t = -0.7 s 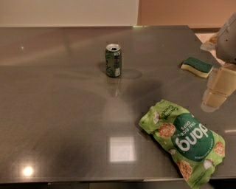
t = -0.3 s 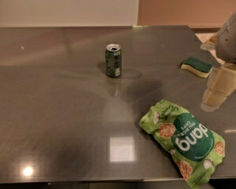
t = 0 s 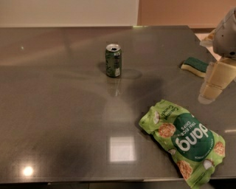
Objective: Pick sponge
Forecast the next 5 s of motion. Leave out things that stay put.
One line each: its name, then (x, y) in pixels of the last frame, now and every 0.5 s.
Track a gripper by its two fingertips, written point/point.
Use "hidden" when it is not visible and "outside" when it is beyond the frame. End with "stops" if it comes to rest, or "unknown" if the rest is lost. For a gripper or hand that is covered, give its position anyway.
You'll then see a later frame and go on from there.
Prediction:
green and yellow sponge: (197, 67) (197, 67) (197, 67) (197, 67) (197, 67) (197, 67) (197, 67) (197, 67) (197, 67) (196, 67) (192, 62)
robot gripper: (204, 100)/(202, 44) (202, 86)/(205, 37) (202, 75)/(211, 33) (201, 72)/(212, 36) (199, 73)/(211, 41) (198, 75)/(210, 47) (198, 77)/(209, 51) (198, 78)/(209, 54) (196, 77)/(204, 59) (195, 74)/(200, 62) (192, 69)/(197, 58)

